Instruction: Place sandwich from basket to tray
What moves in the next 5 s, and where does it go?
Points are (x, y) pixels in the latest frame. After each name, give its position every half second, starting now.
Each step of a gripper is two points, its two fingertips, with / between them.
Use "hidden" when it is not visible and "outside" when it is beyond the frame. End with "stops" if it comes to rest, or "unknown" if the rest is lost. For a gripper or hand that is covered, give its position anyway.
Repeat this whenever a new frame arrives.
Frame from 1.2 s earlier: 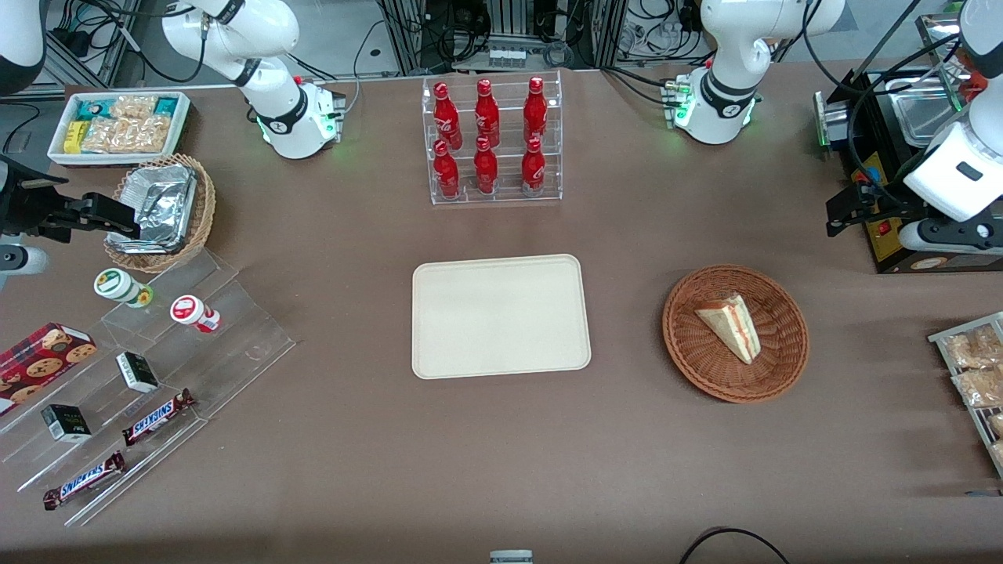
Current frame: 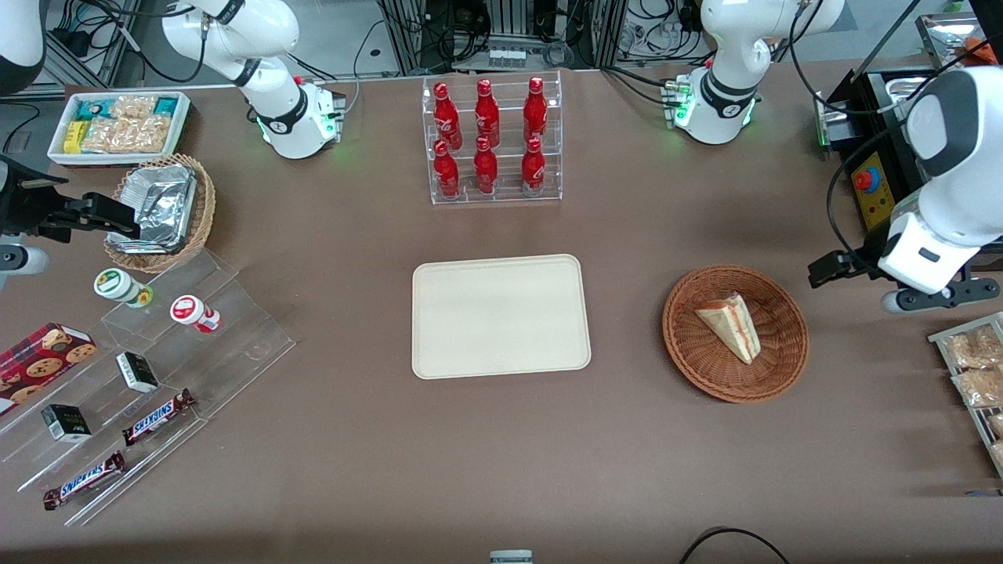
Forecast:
wrapped triangular sandwich: (732, 326) (732, 326) (732, 326) (732, 326) (732, 326) (732, 326) (732, 327) (729, 333) (698, 339) (601, 326) (536, 307)
gripper: (814, 283)/(867, 274) (771, 316)/(812, 298) (736, 317)/(775, 299) (729, 316)/(768, 299) (717, 325)/(754, 308) (713, 322)/(750, 306) (720, 318)/(738, 310) (736, 319)/(744, 316) (693, 316)/(702, 315) (592, 300)/(600, 300) (535, 280)/(542, 281)

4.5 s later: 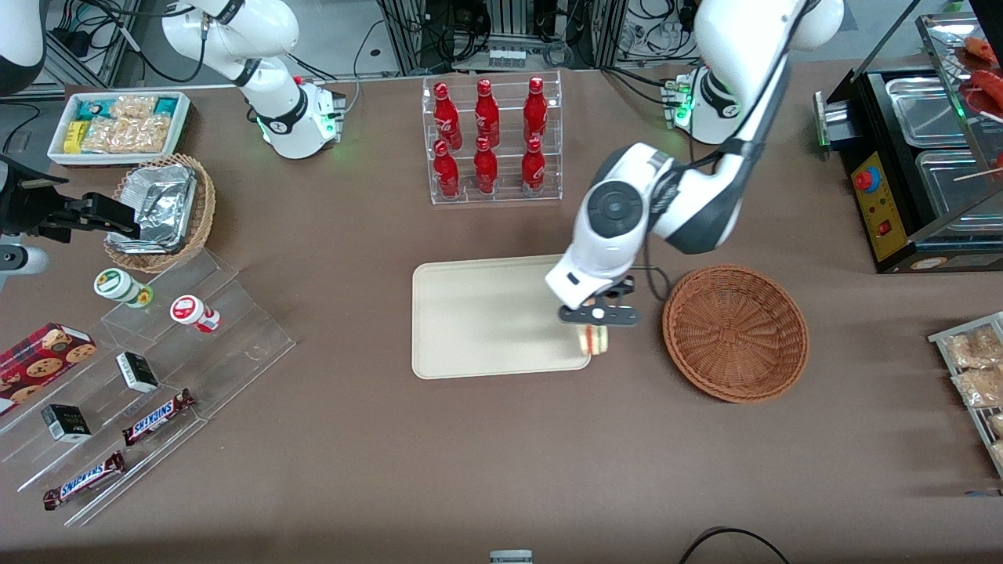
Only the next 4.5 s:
wrapped triangular sandwich: (592, 324) (530, 305) (510, 300) stops
gripper: (586, 298)/(594, 299) (531, 280)/(538, 280) (507, 277)/(514, 278) (511, 285)/(517, 286) (502, 290)/(517, 292) (520, 278)/(565, 280) (622, 247)/(678, 245) (772, 227)/(837, 229) (853, 223)/(919, 227) (852, 224)/(919, 229)

